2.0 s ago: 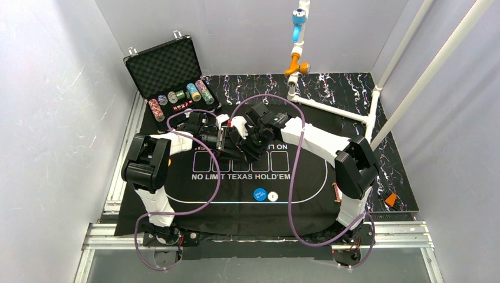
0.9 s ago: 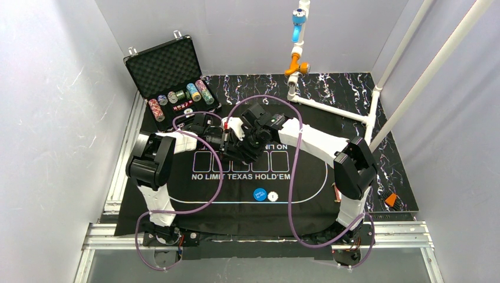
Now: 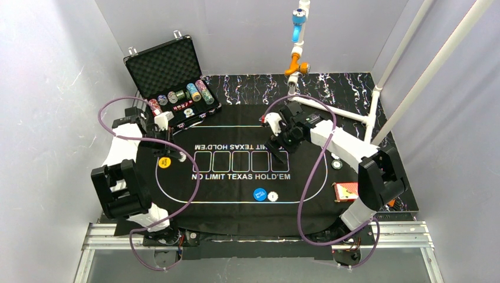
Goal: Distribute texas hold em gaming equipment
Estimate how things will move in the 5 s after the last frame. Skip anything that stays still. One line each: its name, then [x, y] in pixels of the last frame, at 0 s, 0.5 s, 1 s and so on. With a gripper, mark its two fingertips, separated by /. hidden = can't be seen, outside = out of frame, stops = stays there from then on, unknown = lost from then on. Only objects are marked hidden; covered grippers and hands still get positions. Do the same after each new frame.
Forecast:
white poker chip: [182, 156] hidden hidden hidden [154, 173] stops
left gripper: [180, 157]/[180, 155] [155, 169]/[155, 167] [152, 172]/[152, 170] [152, 171]/[154, 170] [153, 170]/[164, 170] [163, 157]/[178, 158] [179, 153]/[193, 149] [183, 151]/[197, 145] stops
right gripper: [271, 153]/[283, 162] [280, 155]/[290, 161] [280, 155]/[290, 161] [281, 155]/[290, 161] [281, 154]/[291, 160] [289, 147]/[300, 156] [318, 144]/[330, 153] [329, 150]/[341, 154] [333, 154]/[341, 154] [333, 154]/[338, 153] [332, 152]/[336, 152]

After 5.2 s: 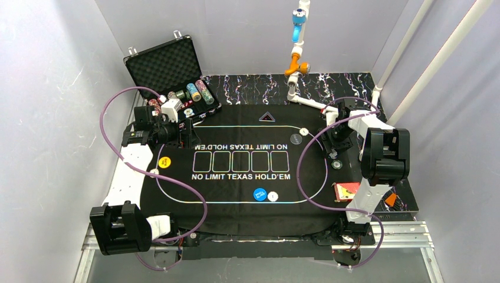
blue and white poker chip: [333, 154] [333, 154] [333, 153] [329, 147] [320, 136] [311, 135] [305, 137] stops
right gripper: [331, 152]/[335, 151] [331, 152]/[335, 151] [331, 151]/[335, 150] [328, 145]/[331, 144] [319, 135]/[322, 134] [309, 133]/[312, 133] [304, 135]/[307, 134] [303, 135]/[308, 135] [302, 133]/[310, 136] [313, 141]/[324, 143] [326, 153]/[338, 151]

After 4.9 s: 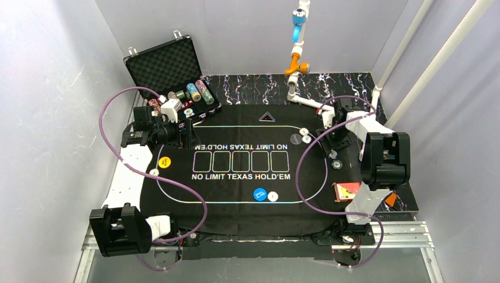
blue and white poker chip: [332, 154] [332, 154] [333, 154] [333, 154] hidden hidden hidden hidden hidden [261, 159] [259, 161]
blue and white poker chip: [332, 155] [332, 155] [333, 155] [333, 155] hidden hidden hidden hidden hidden [261, 160] [259, 162]
left gripper: [183, 149]/[198, 143] [183, 149]/[198, 143] [183, 148]/[198, 143] [187, 147]/[200, 142] [205, 142]/[213, 137] [226, 142]/[230, 137] [251, 146]/[253, 142] [262, 153]/[263, 149] [262, 157]/[262, 153] [260, 159]/[260, 157] [258, 161]/[258, 159]
right gripper: [326, 153]/[338, 151] [327, 153]/[337, 151] [331, 153]/[335, 152] [328, 153]/[332, 151] [310, 149]/[313, 147] [292, 150]/[295, 148] [275, 156]/[278, 155] [269, 158]/[271, 156] [271, 155]/[277, 153] [274, 152]/[285, 151] [270, 158]/[285, 155]

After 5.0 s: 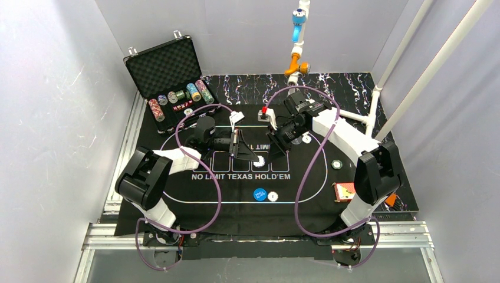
blue and white poker chip: [259, 161] [259, 159] [259, 159] [259, 159] [258, 159] [252, 173] [237, 207] [237, 208] hidden hidden hidden
blue and white poker chip: [259, 162] [259, 160] [259, 160] [259, 159] [258, 160] [256, 169] [251, 191] [249, 197] [248, 198] hidden hidden
left gripper: [258, 161]/[258, 159] [259, 159]/[259, 157] [259, 159]/[259, 157] [259, 159]/[259, 156] [259, 159]/[259, 157] [257, 159]/[257, 156] [244, 163]/[248, 159] [210, 185]/[225, 182] [227, 210]/[240, 211] [232, 212]/[245, 215] [236, 213]/[243, 215]
right gripper: [270, 158]/[284, 155] [269, 161]/[286, 157] [269, 161]/[287, 157] [268, 162]/[288, 157] [267, 162]/[288, 157] [268, 162]/[288, 158] [271, 163]/[287, 161] [276, 163]/[286, 168] [288, 155]/[298, 162] stops

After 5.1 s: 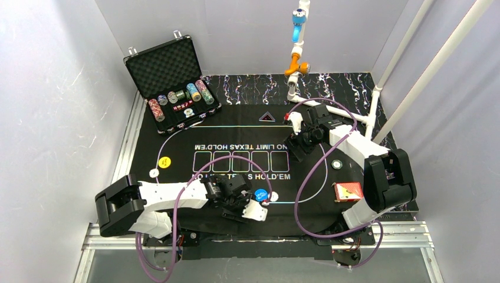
left gripper: [237, 213]/[242, 215] [237, 213]/[241, 214] [230, 202]/[233, 203] [188, 170]/[192, 170] [158, 160]/[161, 160] [150, 165]/[153, 165] [148, 163]/[152, 163] [146, 158]/[153, 157] [145, 151]/[156, 150] [153, 149]/[167, 144] [170, 153]/[185, 144]
right gripper: [291, 153]/[301, 161] [291, 153]/[301, 161] [291, 153]/[301, 161] [291, 153]/[301, 161] [291, 155]/[301, 162] [292, 157]/[302, 165] [294, 158]/[304, 166] [293, 154]/[304, 162] [292, 145]/[303, 154] [298, 126]/[309, 135] [320, 143]/[333, 147]

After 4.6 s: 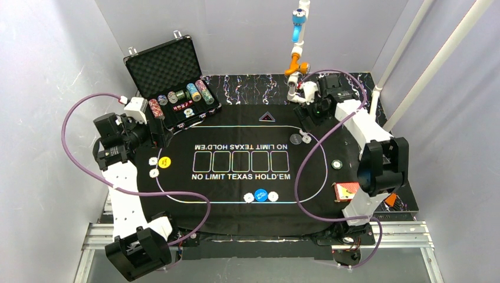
green and white poker chip: [337, 164] [337, 164] [337, 164] [337, 164] [337, 164] [338, 163] [333, 152] [324, 141] [314, 135] [312, 133] hidden
left gripper: [155, 149]/[170, 142] [174, 154]/[188, 145] stops
right gripper: [300, 123]/[310, 131] [326, 148]/[339, 151] [330, 154]/[340, 155] [333, 161]/[341, 159] [336, 163]/[339, 162] [336, 161]/[339, 160] [332, 151]/[335, 150] [323, 140]/[326, 139] [313, 135]/[316, 133] [308, 132]/[315, 131] [310, 133]/[319, 137]

